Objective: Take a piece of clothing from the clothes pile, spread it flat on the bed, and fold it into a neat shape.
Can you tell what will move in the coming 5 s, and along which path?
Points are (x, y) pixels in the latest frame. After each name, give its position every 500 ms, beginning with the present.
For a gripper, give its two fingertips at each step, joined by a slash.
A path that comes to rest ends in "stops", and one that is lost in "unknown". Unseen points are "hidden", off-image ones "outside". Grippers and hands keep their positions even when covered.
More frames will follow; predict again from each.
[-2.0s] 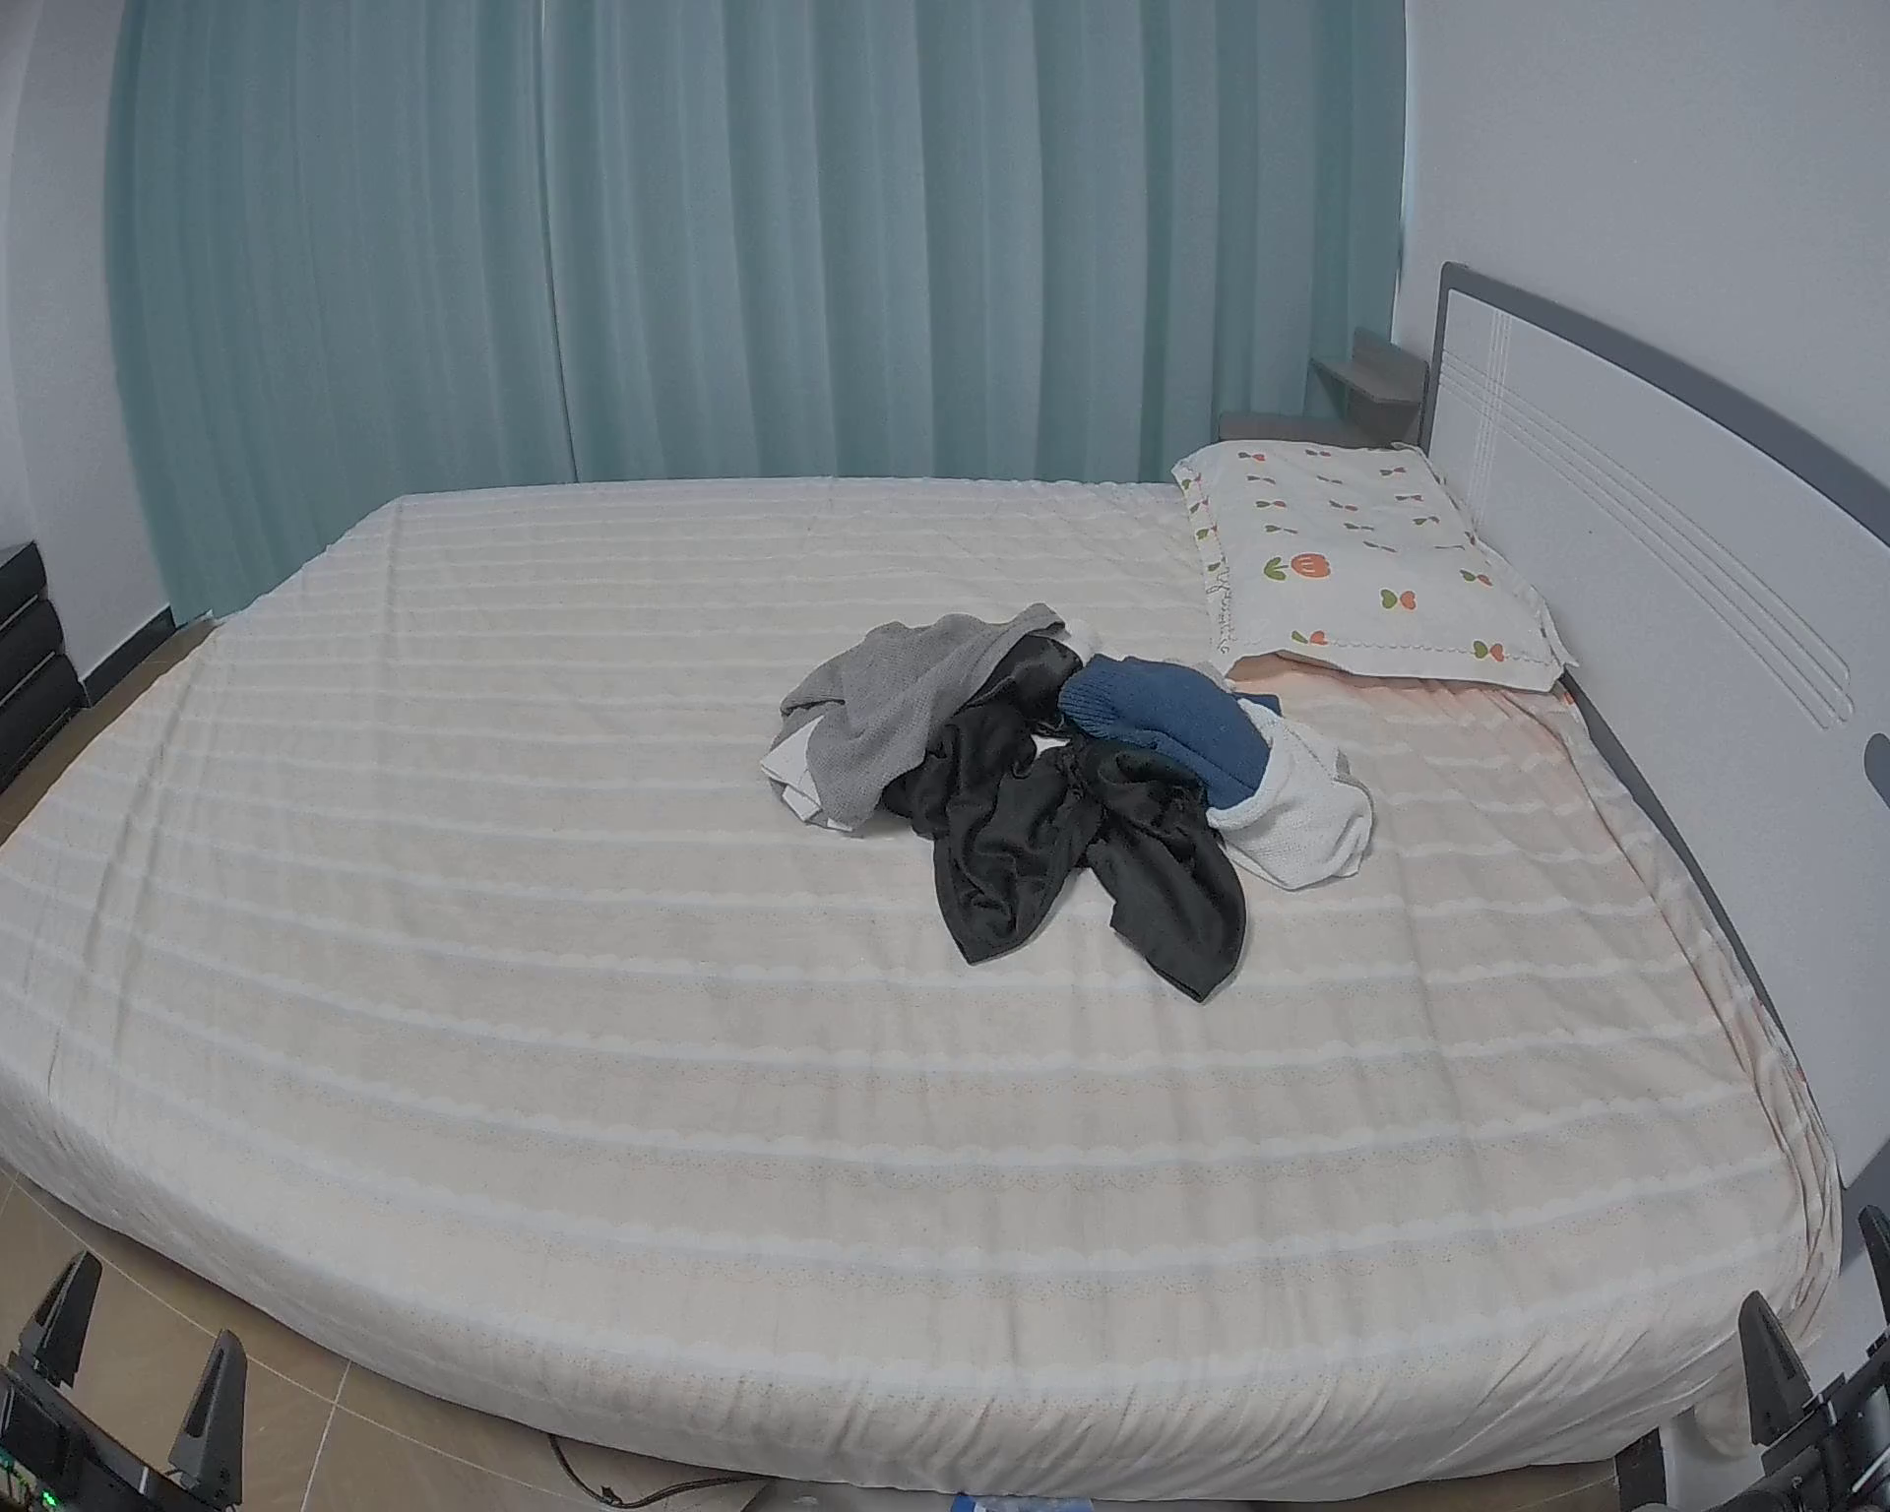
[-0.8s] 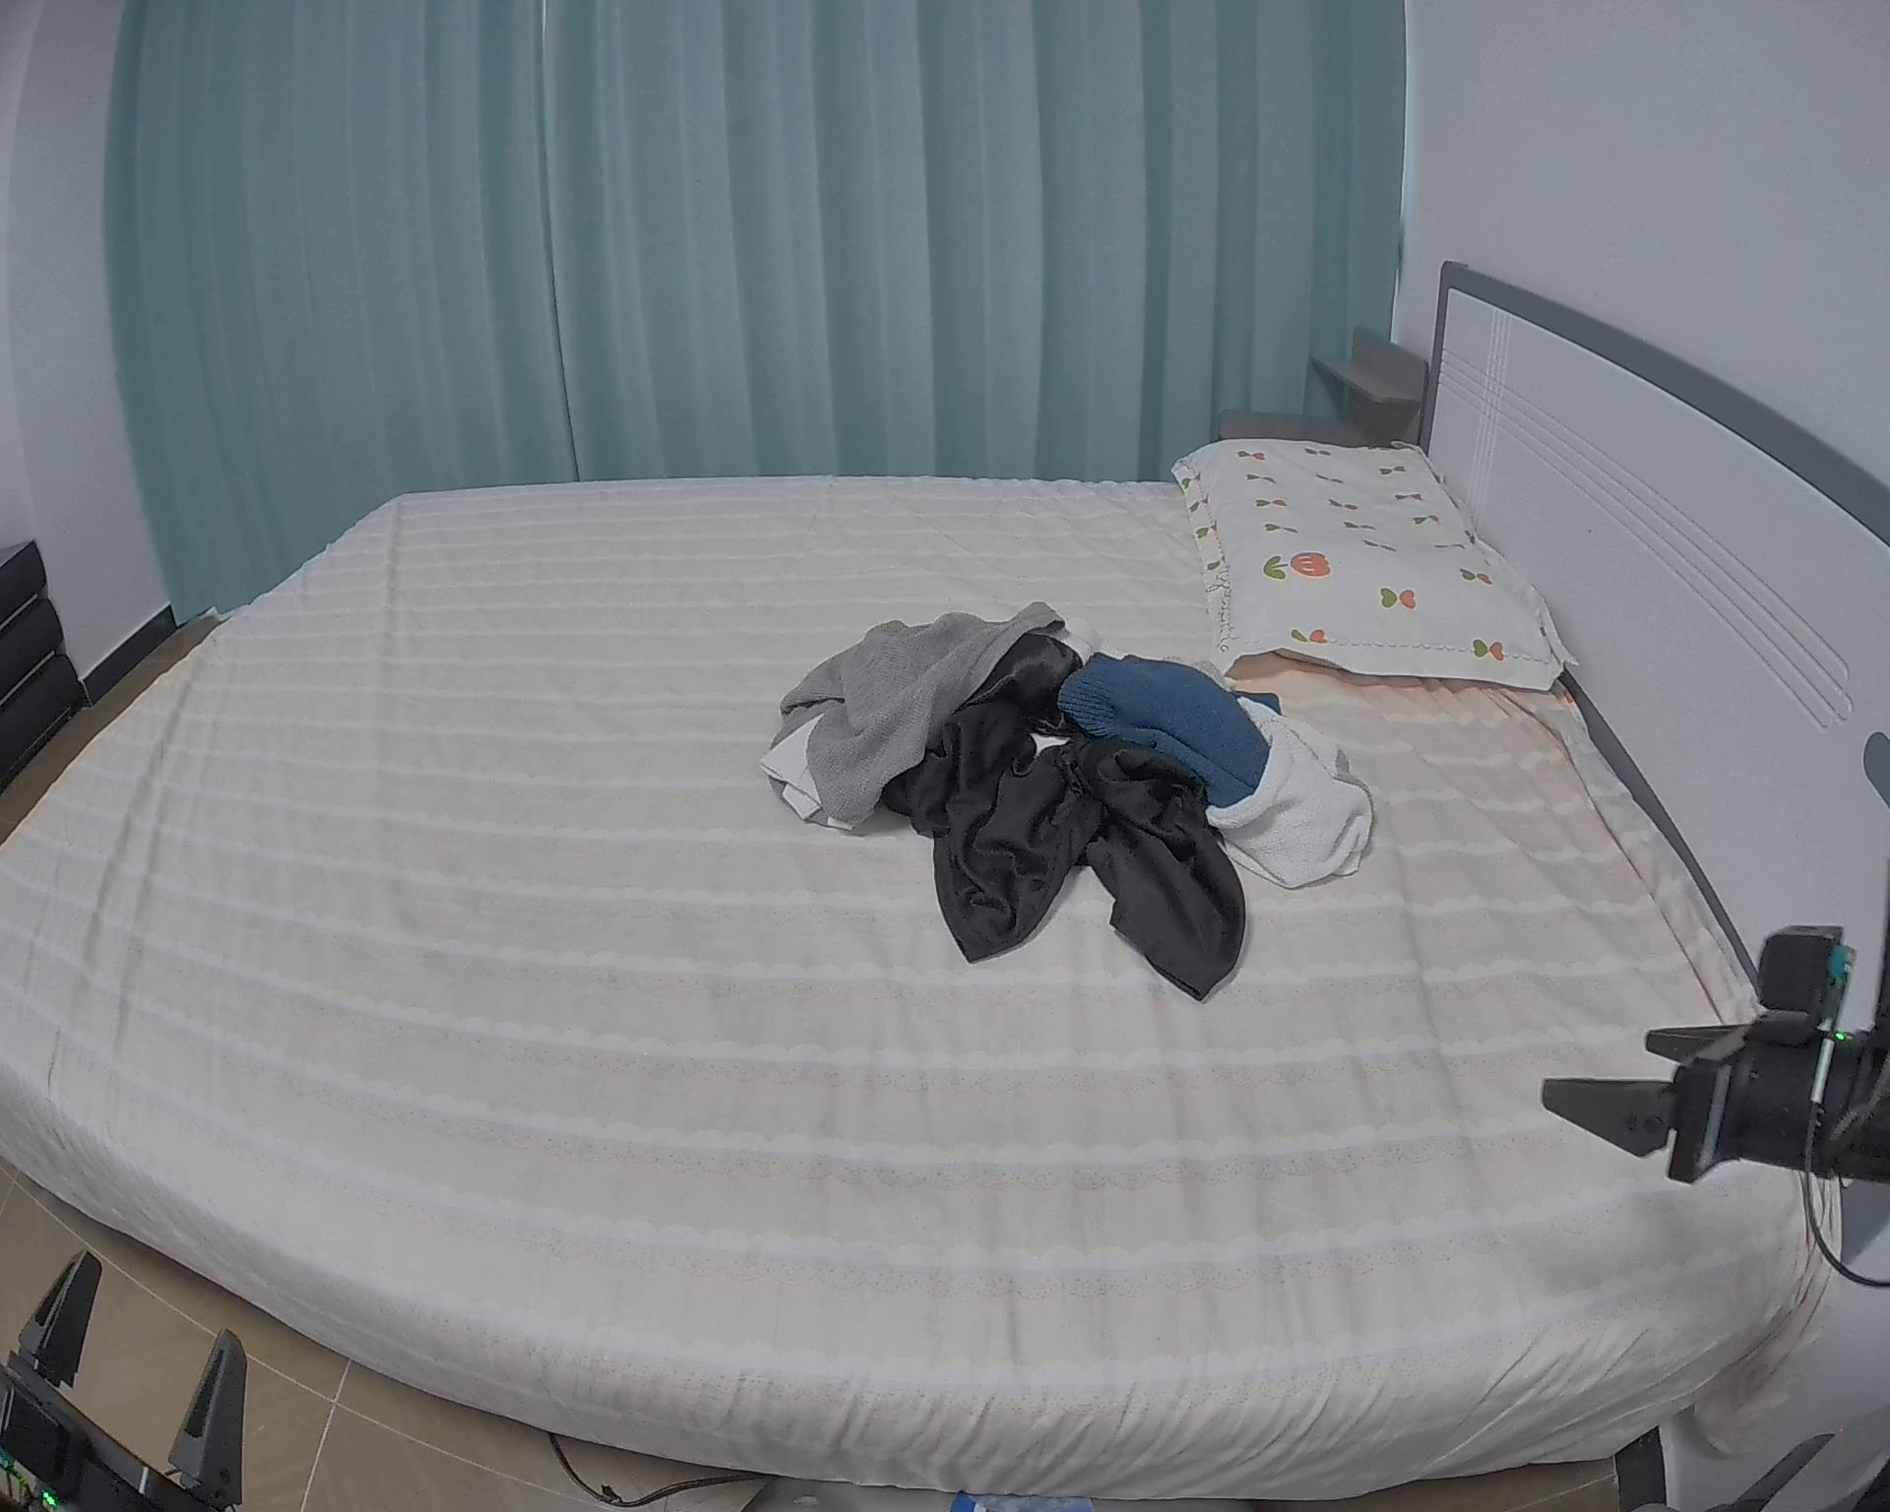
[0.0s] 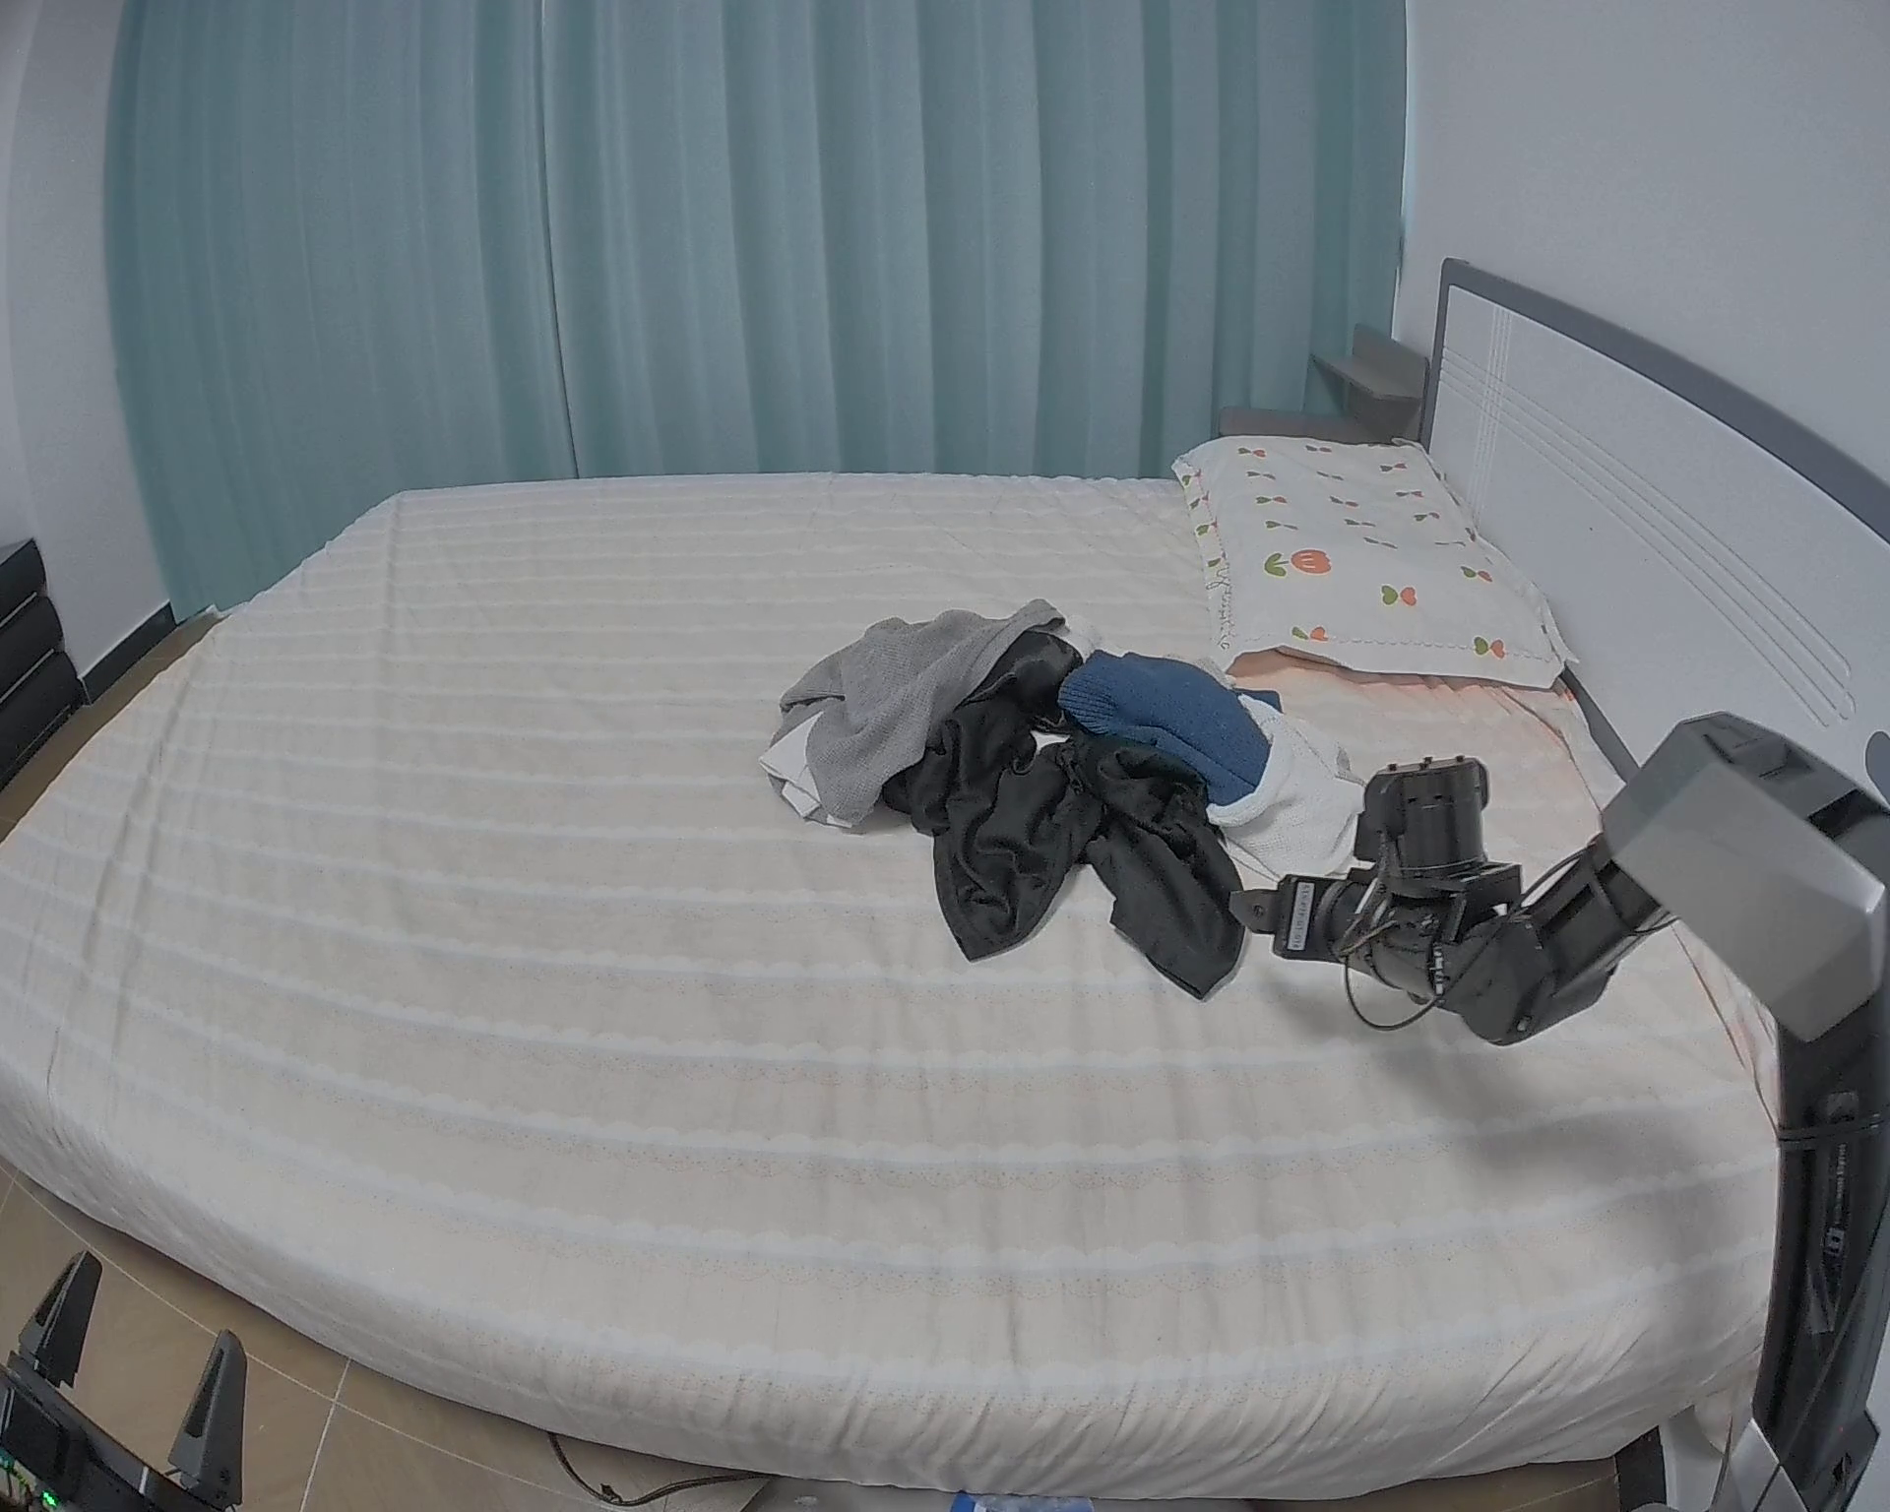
black T-shirt: (1075, 839) (1075, 839) (1082, 844) (1088, 849) (1132, 864) (1184, 880) (1235, 903) (1251, 926) (1252, 935) (1255, 931) (1262, 921)
robot's left gripper: (97, 1259)/(231, 1337) (97, 1259)/(231, 1337) (97, 1259)/(231, 1337) (97, 1259)/(231, 1337) (97, 1259)/(231, 1337) (90, 1251)/(224, 1332) (106, 1134)/(214, 1229) (363, 1159)/(490, 1262) (592, 1142)/(732, 1212) (787, 1101)/(938, 1145) (858, 1039)/(1004, 1068)
robot's right gripper: (1230, 889)/(1344, 901) (1154, 884)/(1263, 903) (1155, 906)/(1205, 916) (1220, 955)/(1227, 957) (1297, 1013)/(1305, 1016) (1426, 811)/(1431, 814) (1449, 741)/(1452, 745) (1432, 772)/(1436, 775) (1442, 782)/(1446, 786) (1450, 777)/(1453, 781) (1474, 731)/(1478, 735)

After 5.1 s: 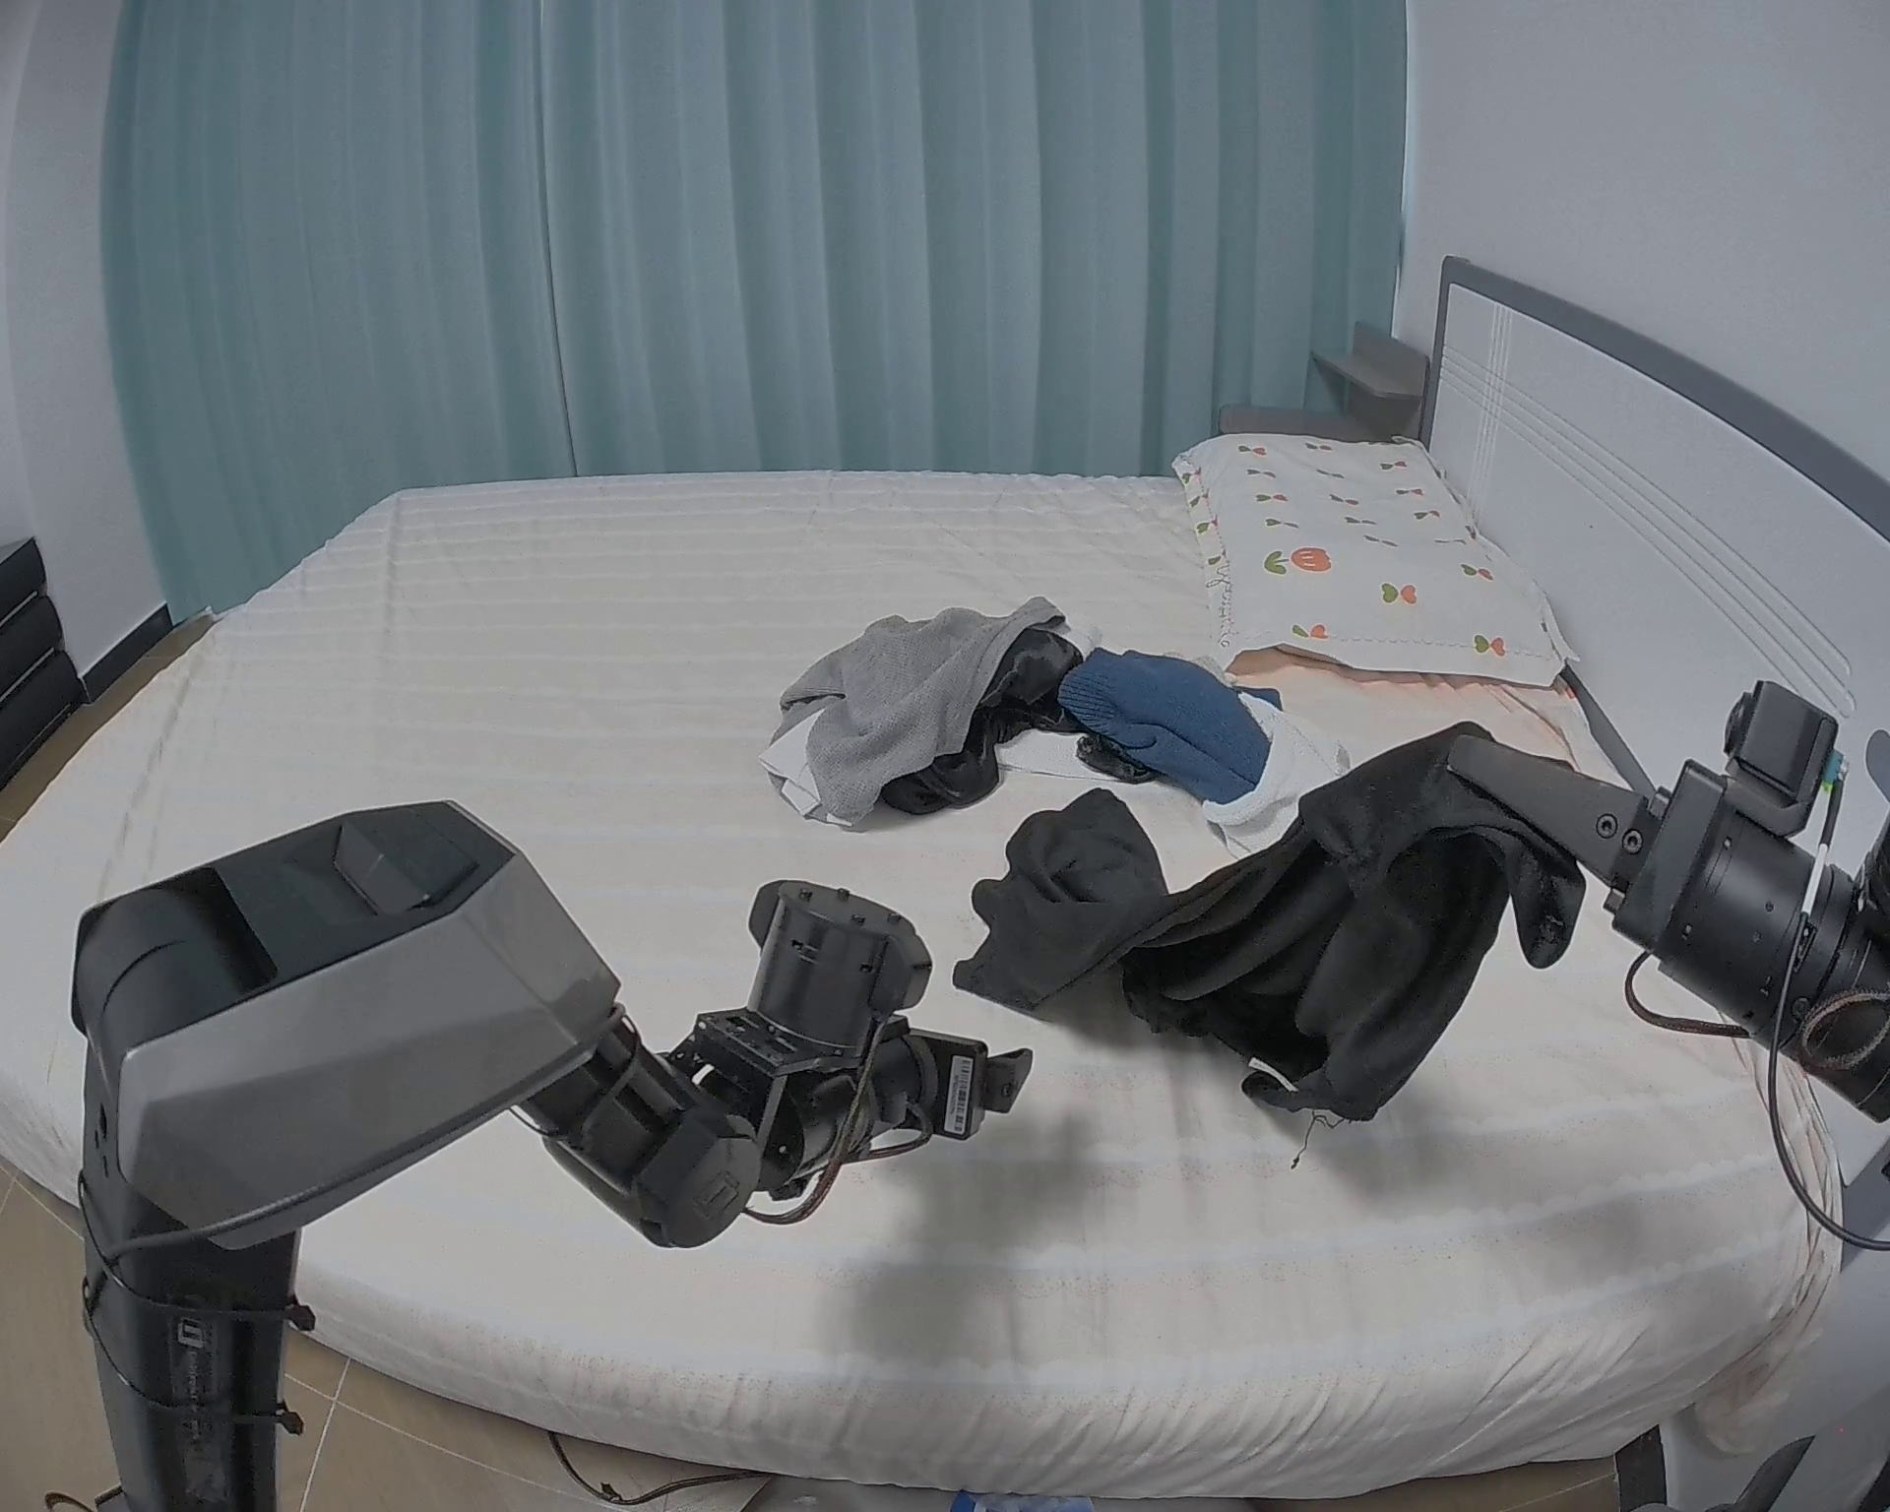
black T-shirt: (1264, 918) (1296, 924) (1309, 910) (1314, 908) (1274, 927) (1197, 910) (1143, 953) (1094, 1011) (1064, 1016) (1057, 978) (1063, 954)
robot's left gripper: (881, 1023)/(1026, 1052) (929, 1008)/(1072, 1031) (955, 984)/(1093, 986) (1005, 976)/(1025, 973) (971, 984)/(980, 981) (845, 874)/(856, 869) (805, 918)/(814, 911) (803, 986)/(811, 979) (783, 963)/(791, 956) (736, 894)/(744, 886) (719, 870)/(726, 862)
robot's right gripper: (1474, 727)/(1477, 731) (1475, 690)/(1477, 694) (1484, 639)/(1485, 644) (1513, 593)/(1514, 599) (1439, 712)/(1443, 716) (1410, 568)/(1415, 573) (1337, 718)/(1343, 723) (1310, 834)/(1317, 837) (1316, 843)/(1322, 846) (1337, 787)/(1344, 791) (1349, 754)/(1355, 758)

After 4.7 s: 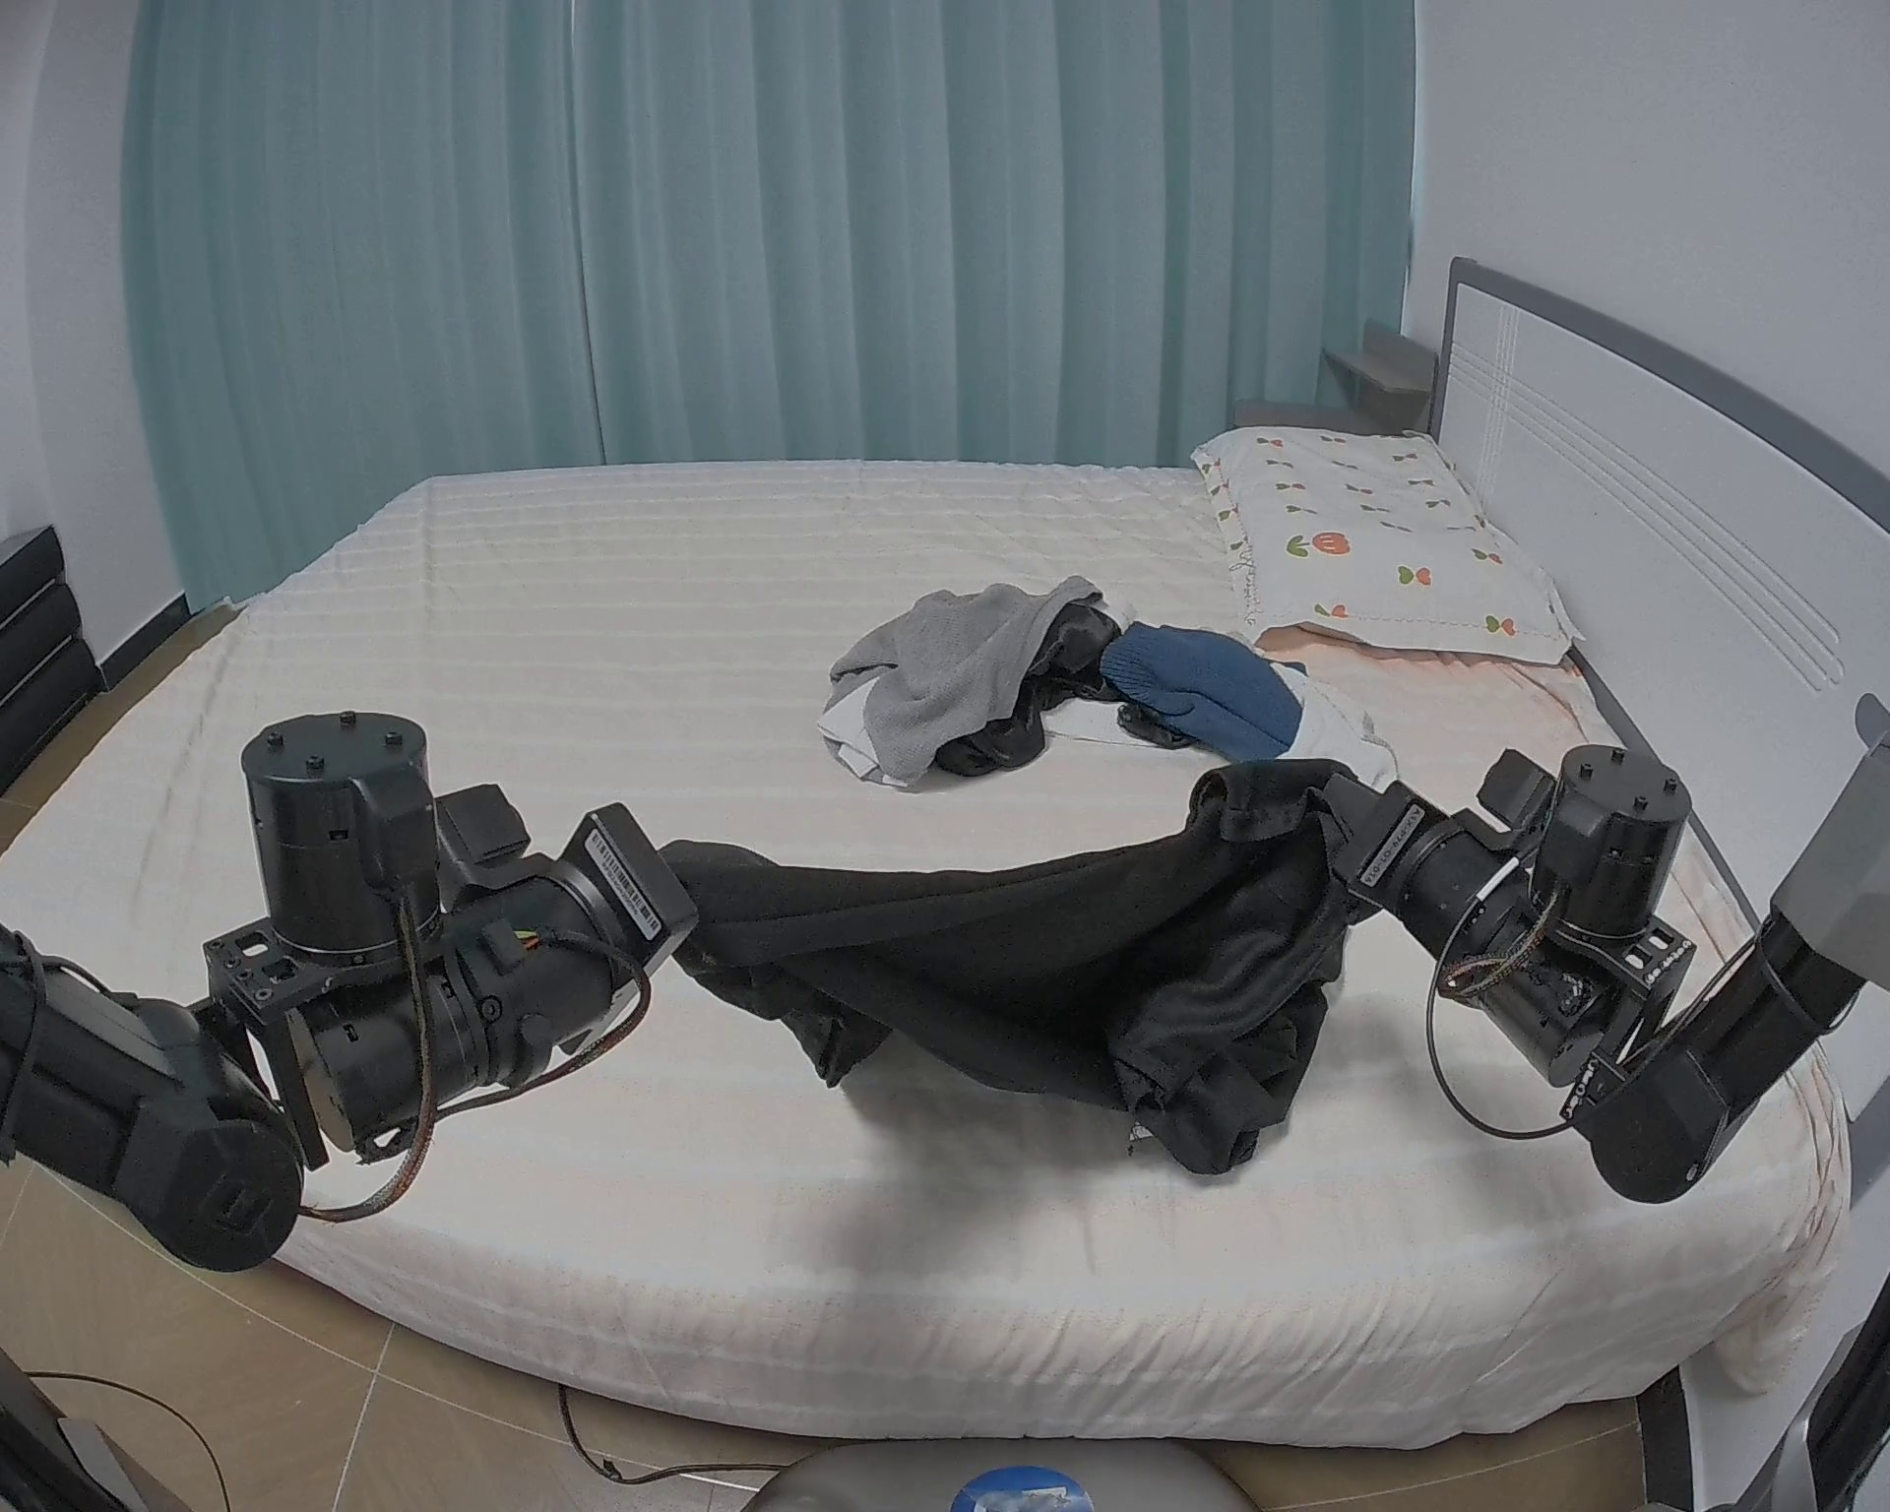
black T-shirt: (1057, 960) (1067, 950) (1069, 952) (1069, 957) (1066, 957) (1069, 972) (1058, 940) (1047, 884) (1037, 727) (1042, 698) (1031, 807)
robot's left gripper: (726, 875)/(734, 867) (718, 868)/(725, 860) (713, 859)/(719, 850) (698, 848)/(704, 839) (689, 839)/(696, 831) (692, 846)/(699, 838) (682, 828)/(689, 819) (658, 782)/(665, 773) (573, 563)/(580, 551) (598, 539)/(605, 529) (653, 618)/(661, 610)
robot's right gripper: (1342, 769)/(1349, 774) (1357, 745)/(1363, 749) (1362, 746)/(1369, 751) (1363, 743)/(1370, 748) (1370, 737)/(1376, 742) (1368, 743)/(1375, 748) (1379, 732)/(1386, 736) (1464, 620)/(1470, 625) (1559, 265)/(1565, 274) (1471, 286)/(1479, 292) (1374, 409)/(1381, 414)

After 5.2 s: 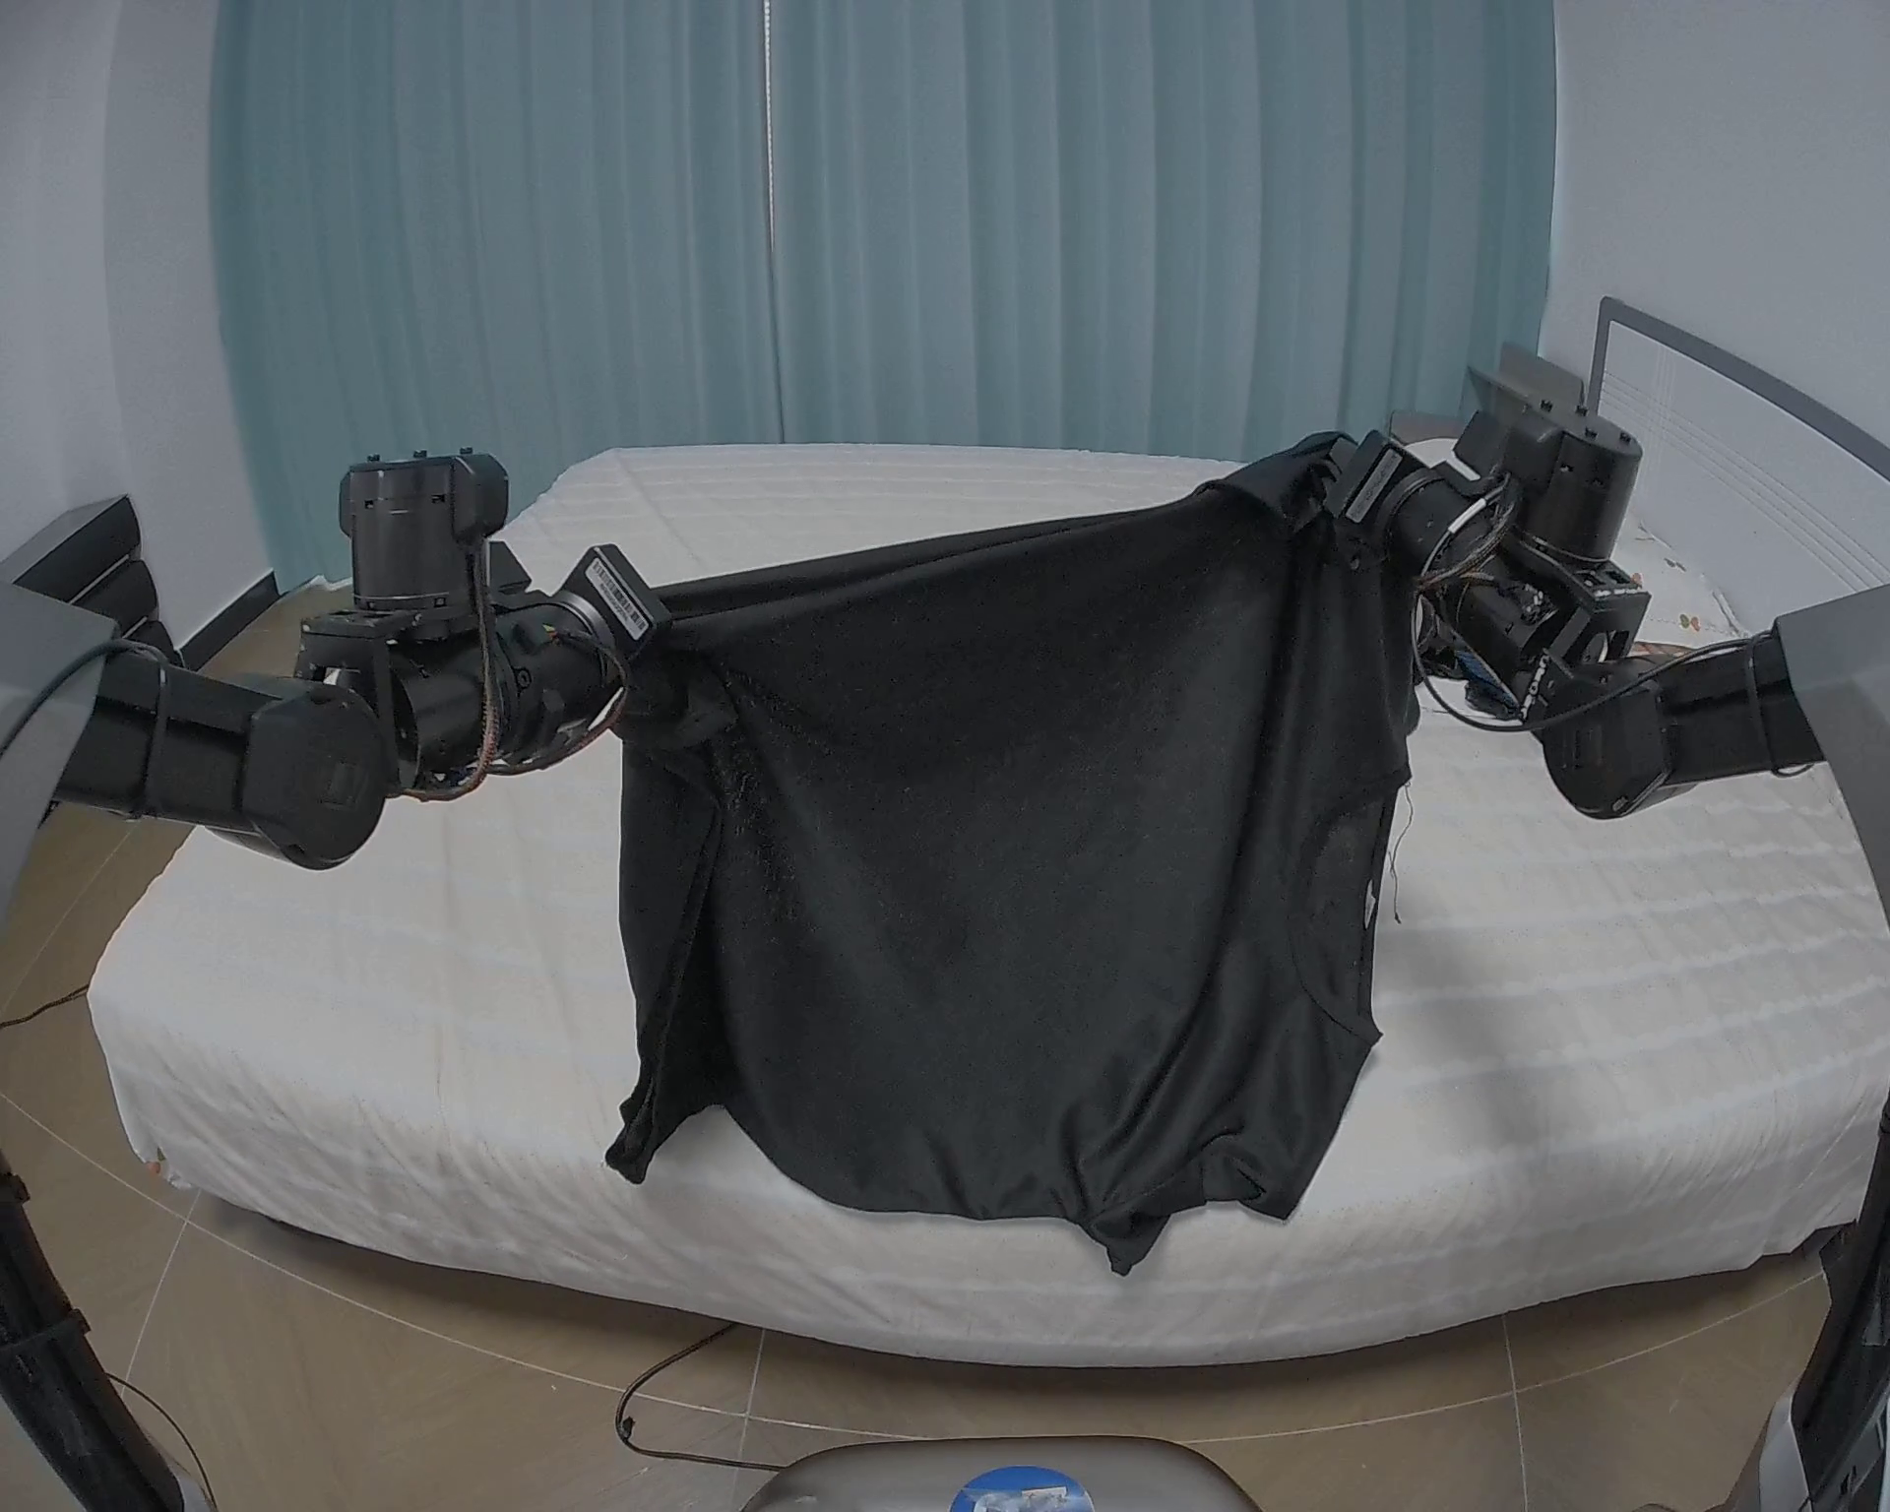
black T-shirt: (1019, 865) (1018, 943) (1017, 1021) (1016, 1099) (1016, 1090) (1016, 1081) (1016, 1081) (1016, 1081) (1015, 1066) (1013, 1048) (1013, 1048)
robot's left gripper: (674, 652)/(680, 644) (726, 755)/(732, 749) (748, 851)/(765, 836) (658, 913)/(751, 845) (581, 832)/(668, 763) (592, 910)/(685, 850) (596, 923)/(694, 853) (580, 995)/(661, 896) (593, 1070)/(659, 967) (598, 1119)/(683, 1038) (606, 1132)/(697, 1062)
robot's right gripper: (1349, 457)/(1356, 461) (1287, 626)/(1294, 630) (1260, 754)/(1270, 758) (1272, 774)/(1362, 820) (1328, 828)/(1398, 899) (1327, 873)/(1383, 951) (1329, 894)/(1384, 972) (1333, 903)/(1387, 981) (1310, 903)/(1363, 983) (1302, 915)/(1355, 994) (1301, 917)/(1354, 996)

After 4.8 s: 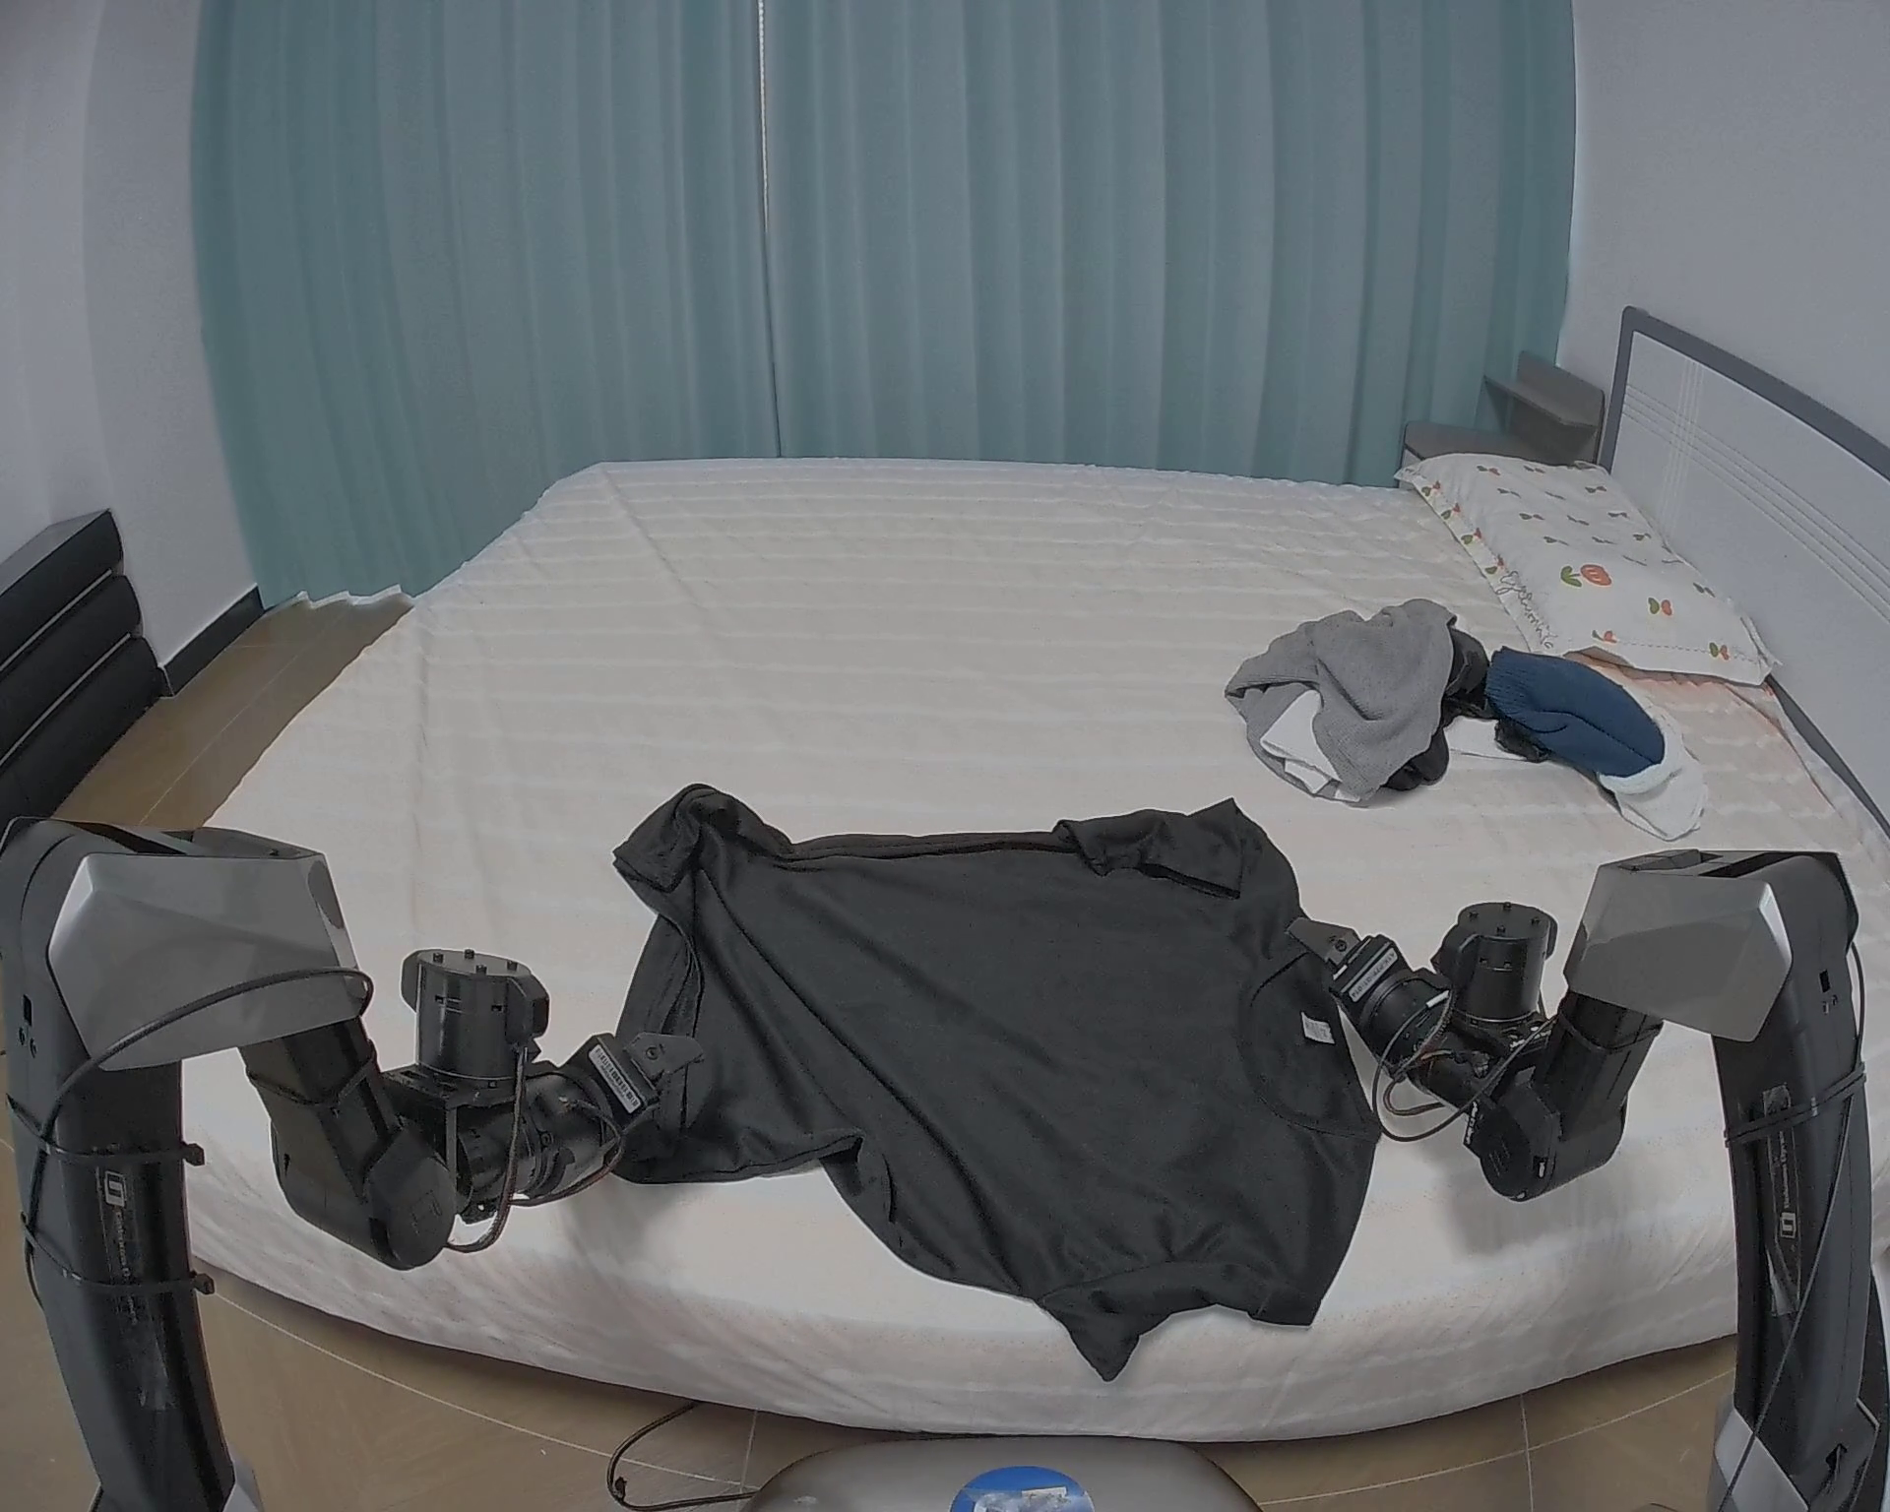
black T-shirt: (1013, 1048) (1013, 1048) (1013, 1048) (990, 1052) (967, 1056) (963, 1055) (953, 1033) (944, 1009) (930, 992) stops
robot's left gripper: (607, 1130)/(695, 1054) (610, 1131)/(692, 1072) (612, 1150)/(619, 1146) (551, 1167)/(558, 1164) (475, 1133)/(481, 1129) (475, 1125)/(481, 1121) (472, 1094)/(478, 1090) (479, 1100)/(485, 1097) (485, 1113)/(491, 1109) (490, 1121)/(496, 1117) (492, 1127)/(498, 1123)
robot's right gripper: (1301, 916)/(1354, 995) (1299, 919)/(1352, 997) (1296, 925)/(1350, 1002) (1294, 959)/(1369, 1023) (1300, 1086)/(1393, 1132) (1327, 1100)/(1336, 1105) (1319, 953)/(1324, 956) (1274, 864)/(1279, 867) (1230, 816)/(1235, 819) (1207, 842)/(1289, 896) (1231, 981)/(1310, 1047)

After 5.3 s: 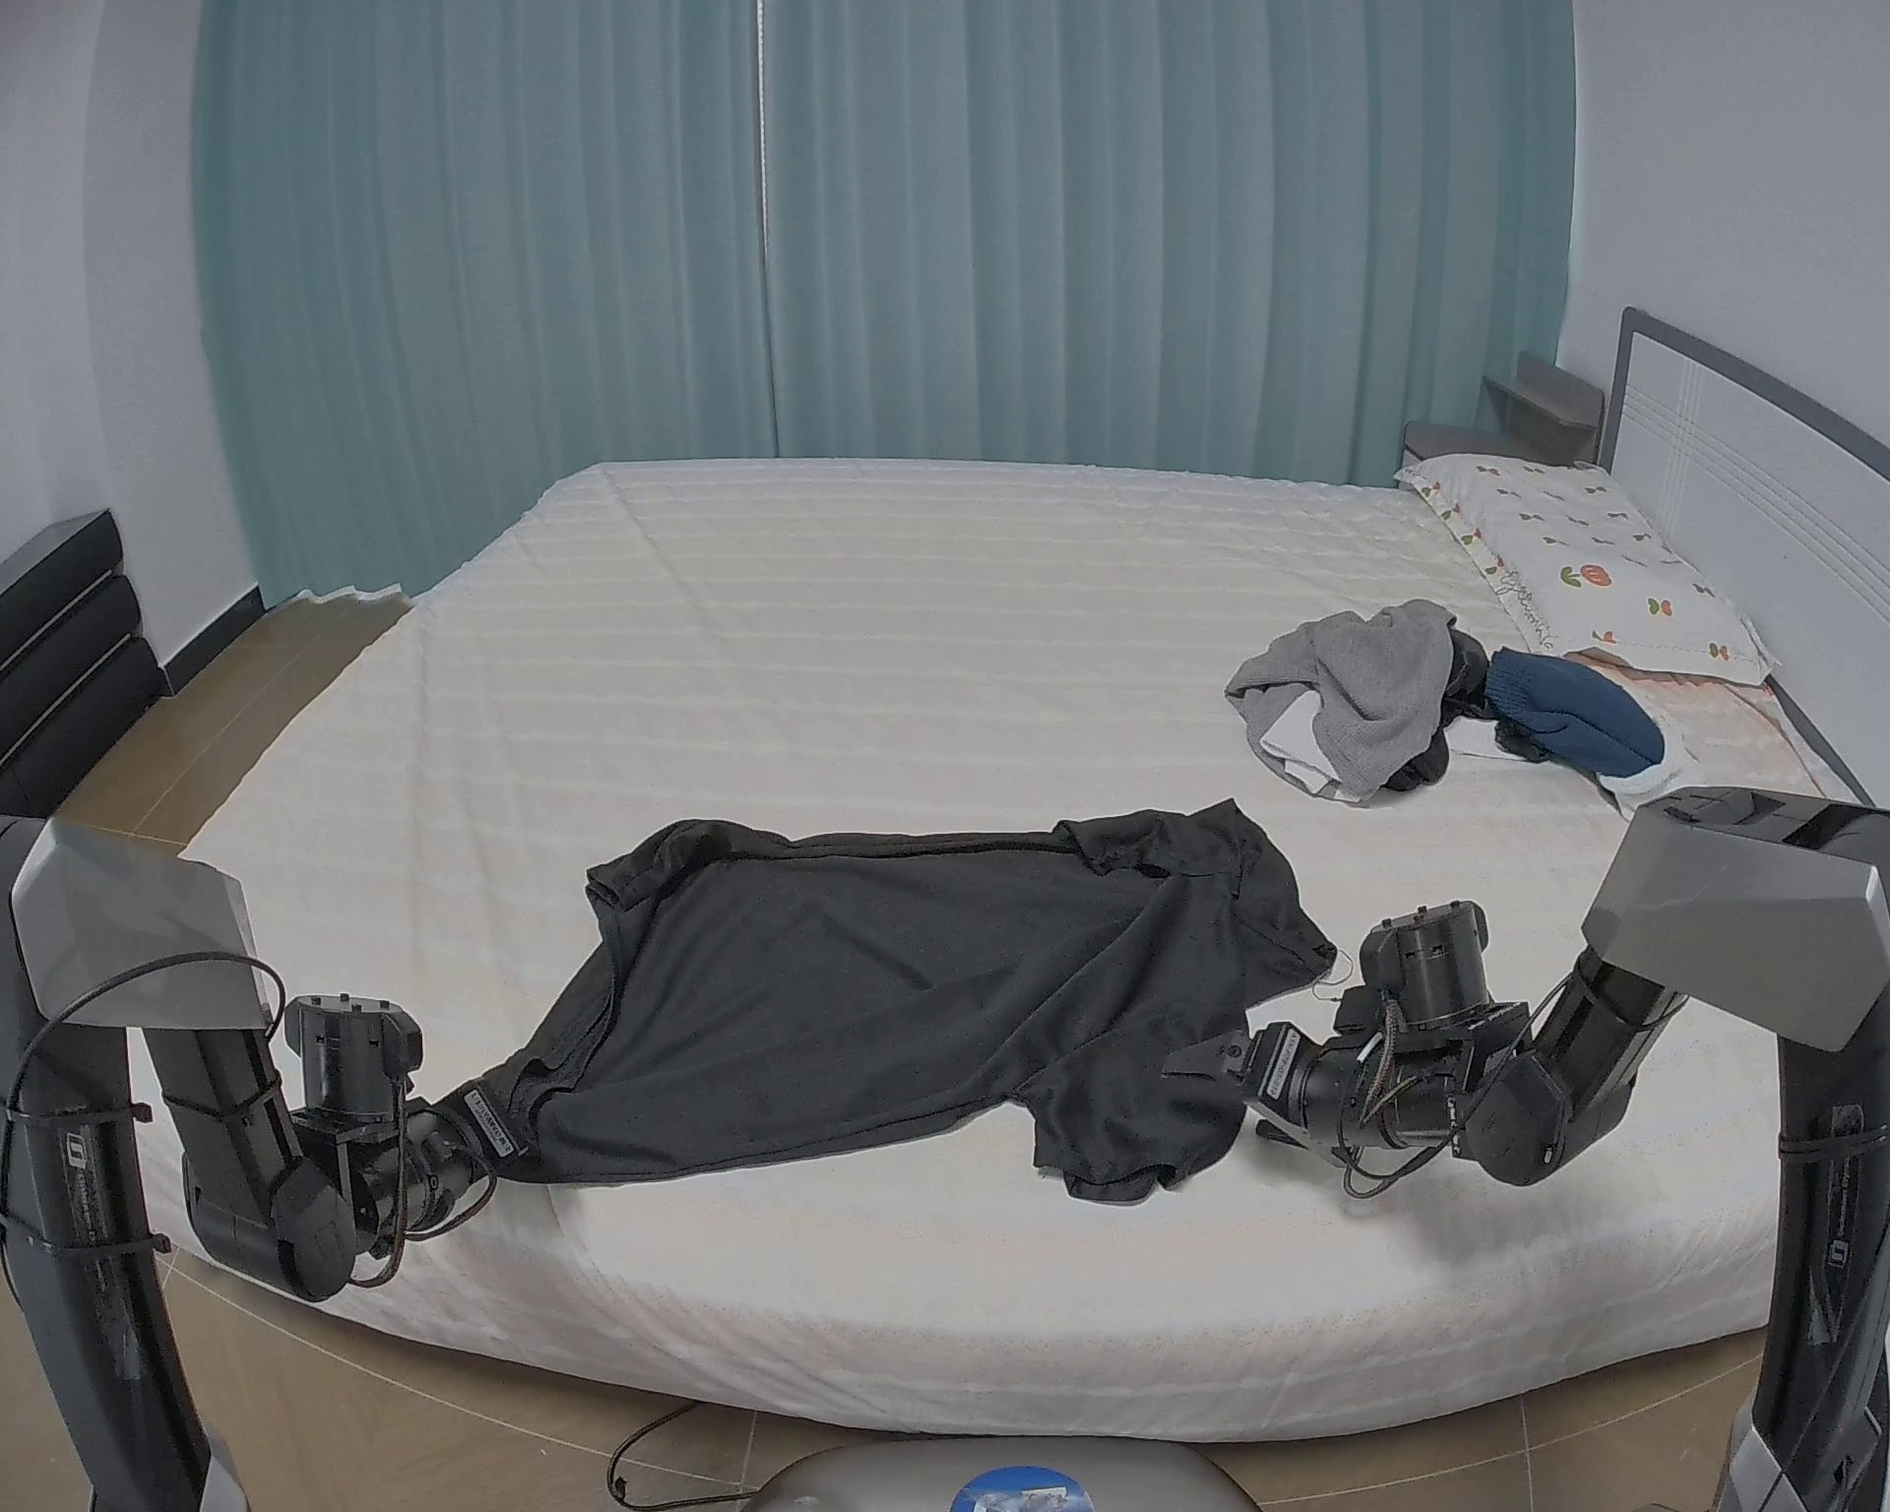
black T-shirt: (927, 989) (927, 992) (939, 1022) (937, 1033) (935, 1043) (933, 1054) (952, 1070) (973, 1073) (1008, 1078) (1039, 1106) (1043, 1140)
robot's left gripper: (492, 1128)/(498, 1124) (492, 1130)/(498, 1126) (490, 1147)/(497, 1144) (473, 1212)/(480, 1210) (428, 1207)/(542, 1176) (434, 1185)/(542, 1139) (438, 1173)/(542, 1119) (464, 1171)/(560, 1105) (474, 1167)/(567, 1095) (495, 1158)/(587, 1085) (505, 1136)/(589, 1052)
robot's right gripper: (1174, 1053)/(1261, 1115) (1249, 1116)/(1254, 1119) (1357, 1170)/(1362, 1172) (1423, 1275)/(1428, 1275) (1304, 1205)/(1409, 1224) (1297, 1246)/(1307, 1249) (1358, 1310)/(1386, 1309) (1301, 1170)/(1399, 1204) (1296, 1090)/(1380, 1153) stops

